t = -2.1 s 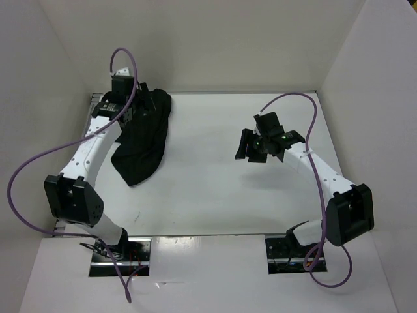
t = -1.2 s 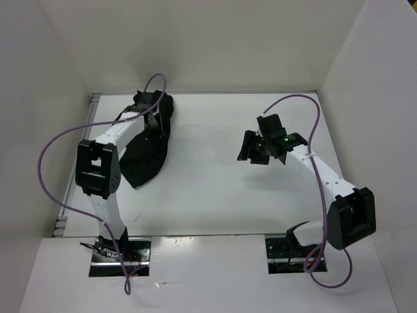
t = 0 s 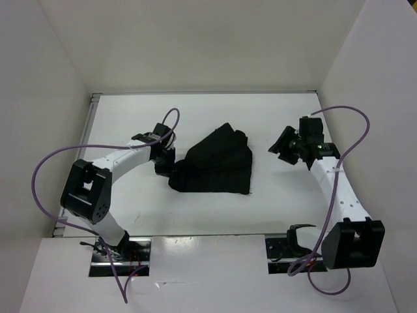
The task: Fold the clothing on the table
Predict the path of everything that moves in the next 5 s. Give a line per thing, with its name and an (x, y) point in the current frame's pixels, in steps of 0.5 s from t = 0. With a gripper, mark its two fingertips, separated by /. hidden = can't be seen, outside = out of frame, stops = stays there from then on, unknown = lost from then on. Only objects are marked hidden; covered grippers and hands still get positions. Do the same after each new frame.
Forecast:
black pleated skirt: (217, 164) (217, 164) (220, 148) (225, 125) (225, 123) (226, 134) (221, 120) (220, 119) (216, 170) stops
robot's left gripper: (174, 177)/(174, 177) (175, 178)/(175, 178) (175, 180)/(175, 180) (187, 128)/(187, 128) (178, 100)/(178, 100) (173, 99)/(173, 99) (182, 79)/(182, 79) (177, 135)/(177, 135) (171, 167)/(171, 167) (172, 158)/(178, 155) (175, 126)/(183, 122)
robot's right gripper: (269, 150)/(278, 156) (247, 180)/(254, 184) (242, 187)/(245, 189) (251, 133)/(251, 133) (277, 97)/(277, 97) (284, 109)/(284, 109) (279, 86)/(279, 86) (270, 142)/(270, 142) (264, 181)/(264, 181) (260, 175)/(261, 175) (265, 127)/(277, 135)

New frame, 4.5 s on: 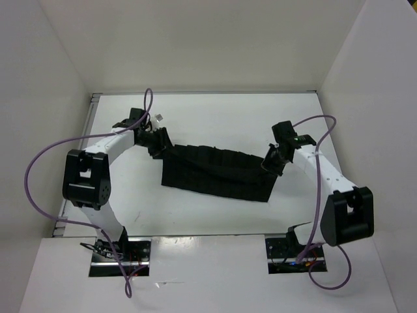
black pleated skirt: (217, 173) (218, 173) (219, 173) (219, 173) (223, 172) (226, 171) stops
robot's left gripper: (172, 158)/(178, 154) (175, 126)/(183, 122) (176, 163)/(176, 163) (176, 171)/(176, 171) (178, 171)/(178, 171) (203, 145)/(203, 145) (221, 159)/(221, 159) (223, 167)/(223, 167) (221, 164)/(221, 164) (229, 154)/(229, 154) (230, 161)/(230, 161)
robot's right gripper: (260, 175)/(261, 175) (265, 127)/(277, 135) (270, 161)/(284, 169) (260, 173)/(274, 179) (265, 178)/(265, 178) (270, 168)/(270, 168) (270, 168)/(270, 168) (271, 167)/(271, 167) (273, 167)/(273, 167) (273, 167)/(273, 167) (270, 161)/(270, 161)

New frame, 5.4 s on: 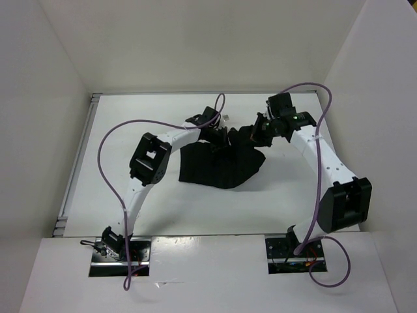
black pleated skirt: (222, 161) (218, 161) (216, 160) (213, 159) (211, 157) stops
robot's left gripper: (232, 155)/(232, 155) (205, 123)/(205, 123) (177, 159)/(177, 159) (185, 159)/(185, 159) (187, 160)/(187, 160) (187, 152)/(187, 152) (196, 137)/(207, 131) (202, 141)/(212, 136) (203, 147)/(211, 144) (205, 149)/(205, 149) (194, 155)/(194, 155)
robot's right gripper: (244, 144)/(244, 144) (240, 144)/(240, 144) (238, 140)/(238, 140) (219, 136)/(219, 136) (187, 132)/(198, 136) (218, 120)/(231, 125) (230, 136)/(243, 139) (234, 137)/(248, 141) (236, 137)/(250, 140) (239, 136)/(252, 139) (232, 151)/(239, 153)

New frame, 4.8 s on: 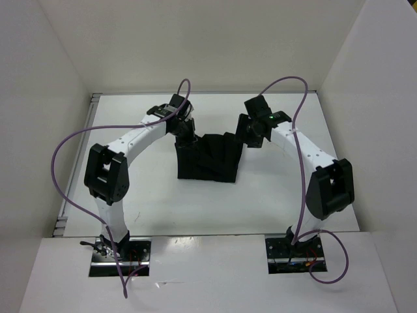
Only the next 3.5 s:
robot's left gripper: (198, 150)/(198, 150) (188, 163)/(188, 163) (179, 173)/(184, 173) (184, 147)/(191, 145) (197, 172)/(197, 172) (196, 179)/(196, 179) (173, 131)/(185, 128) (154, 157)/(168, 151)
robot's right gripper: (235, 142)/(248, 145) (230, 159)/(231, 159) (220, 169)/(223, 170) (217, 150)/(222, 152) (245, 129)/(249, 131) (255, 132)/(259, 134) (272, 136)/(280, 141) (279, 141)/(288, 148)

